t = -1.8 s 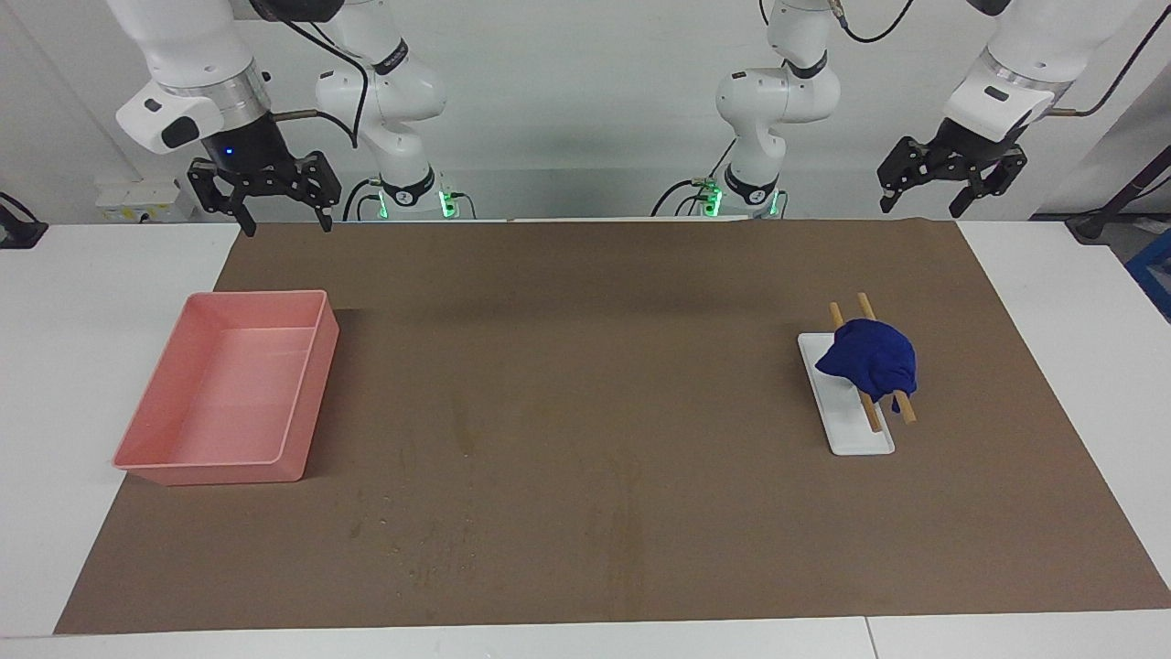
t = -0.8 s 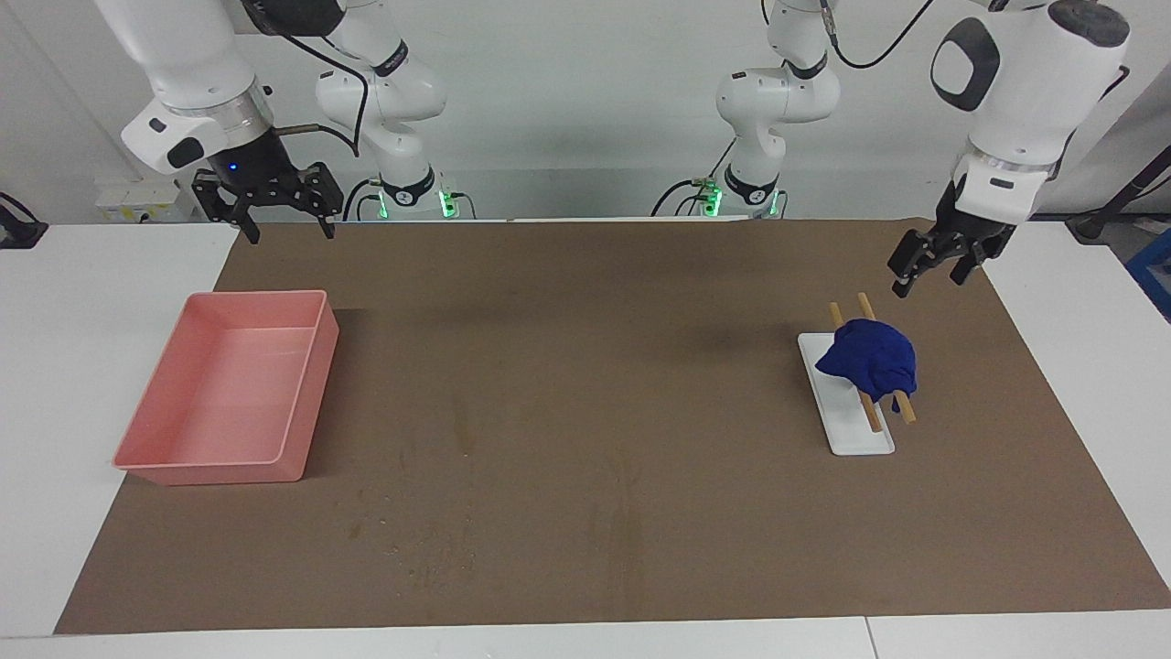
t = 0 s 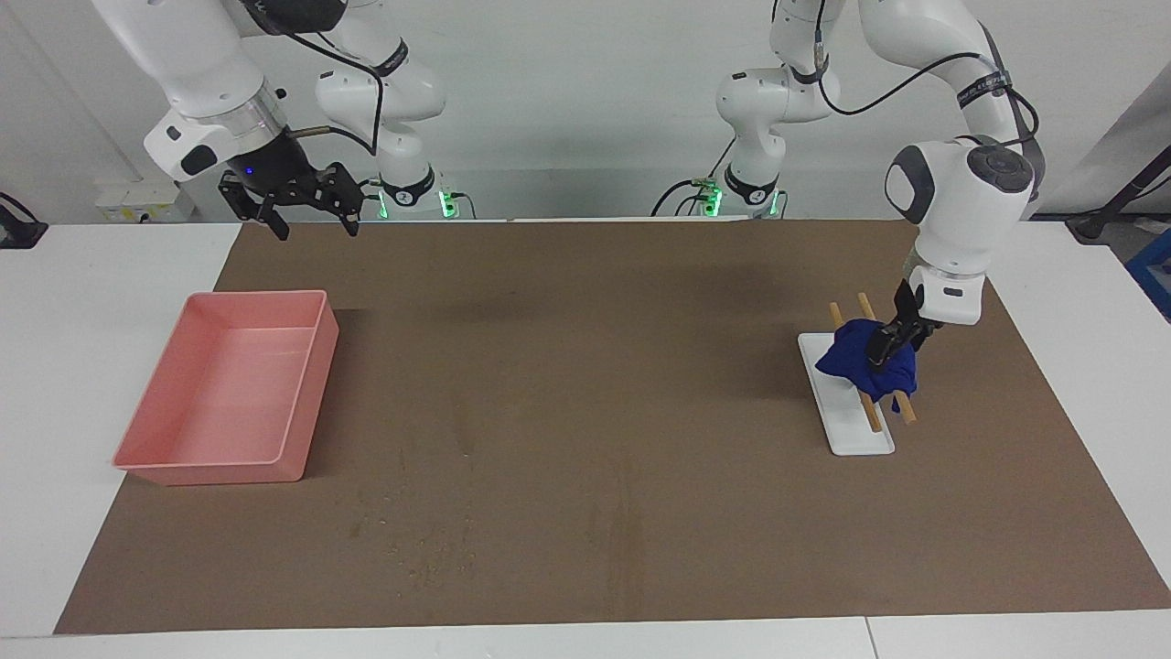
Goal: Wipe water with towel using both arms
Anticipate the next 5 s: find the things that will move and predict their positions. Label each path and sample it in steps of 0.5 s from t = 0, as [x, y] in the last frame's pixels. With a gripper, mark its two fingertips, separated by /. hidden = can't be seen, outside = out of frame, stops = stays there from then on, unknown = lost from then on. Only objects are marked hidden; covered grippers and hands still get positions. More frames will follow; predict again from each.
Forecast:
blue towel: [869, 359] [856, 343] [819, 326] [698, 313] [619, 300] [574, 285] [567, 276] [566, 272] [554, 276] [514, 317] [467, 379]
robot's left gripper: [878, 371]/[913, 351] [894, 362]/[904, 356] [845, 323]/[848, 317] [725, 314]/[722, 305] [635, 296]/[632, 287] [583, 272]/[582, 264] [580, 254]/[578, 245] [582, 251]/[578, 236] [654, 270]/[647, 245] [796, 311]/[825, 293] [866, 276]/[928, 273]
robot's right gripper: [290, 234]/[354, 231] [318, 226]/[376, 227] [373, 230]/[418, 238] [494, 241]/[502, 266] [564, 258]/[562, 291] [588, 265]/[588, 298] [591, 273]/[591, 293] [592, 281]/[593, 284] [591, 275]/[591, 275] [526, 310]/[526, 310] [469, 369]/[469, 369]

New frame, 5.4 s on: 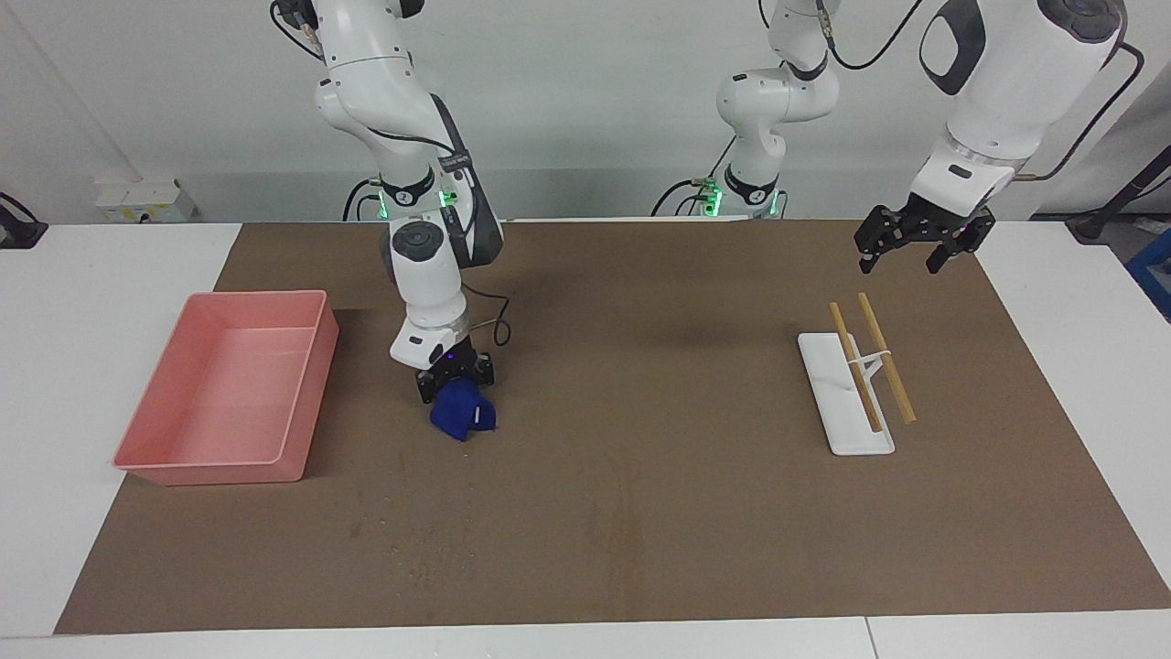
blue towel: [461, 406] [460, 452] [463, 485] [470, 488] [483, 452] [481, 389] [423, 341] [298, 308] [262, 329] [253, 362] [260, 373]
robot's left gripper: [868, 269]/[931, 268] [867, 258]/[930, 258] [873, 236]/[938, 236] stops
robot's right gripper: [463, 402]/[463, 402] [463, 447]/[463, 447] [462, 487]/[462, 487] [480, 480]/[480, 480] [500, 435]/[500, 435] [498, 371]/[498, 371] [439, 327]/[439, 327] [315, 283]/[315, 283] [217, 321]/[221, 320] [202, 330]/[252, 317] [200, 293]/[268, 275]

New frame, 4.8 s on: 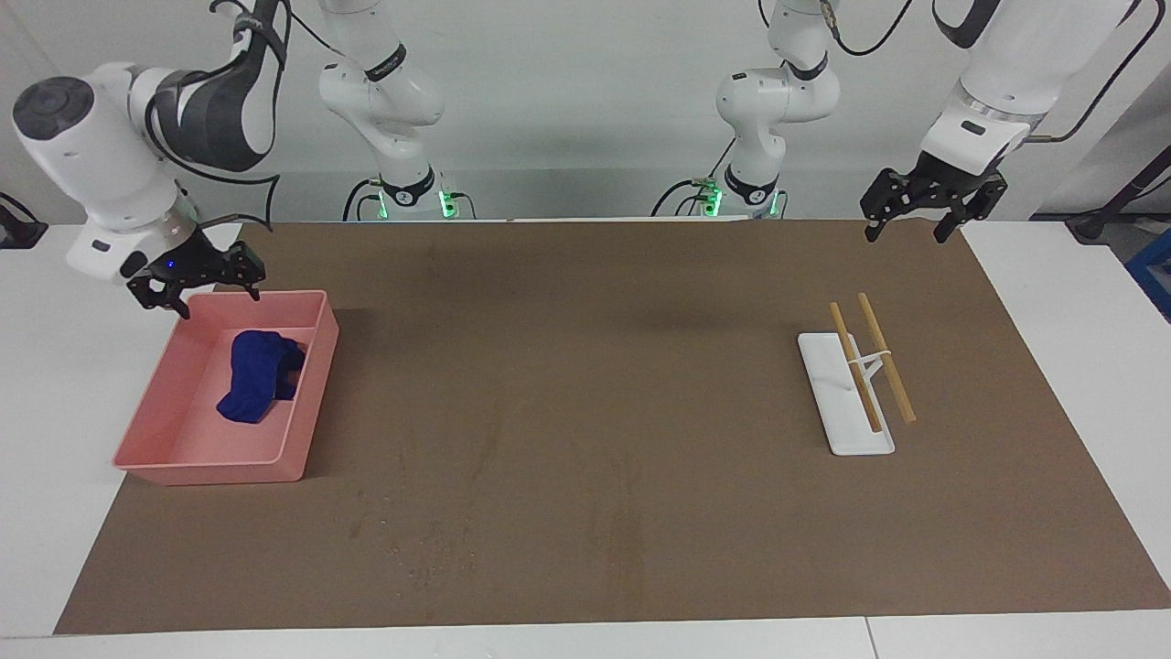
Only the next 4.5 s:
robot's right gripper: [190, 313]/[254, 297] [254, 241]/[324, 226] [282, 224]/[351, 212] [293, 233]/[362, 219] [283, 254]/[353, 241] [268, 254]/[338, 243] [267, 254]/[337, 243] [268, 254]/[337, 243] [265, 254]/[334, 244] [243, 253]/[313, 246]

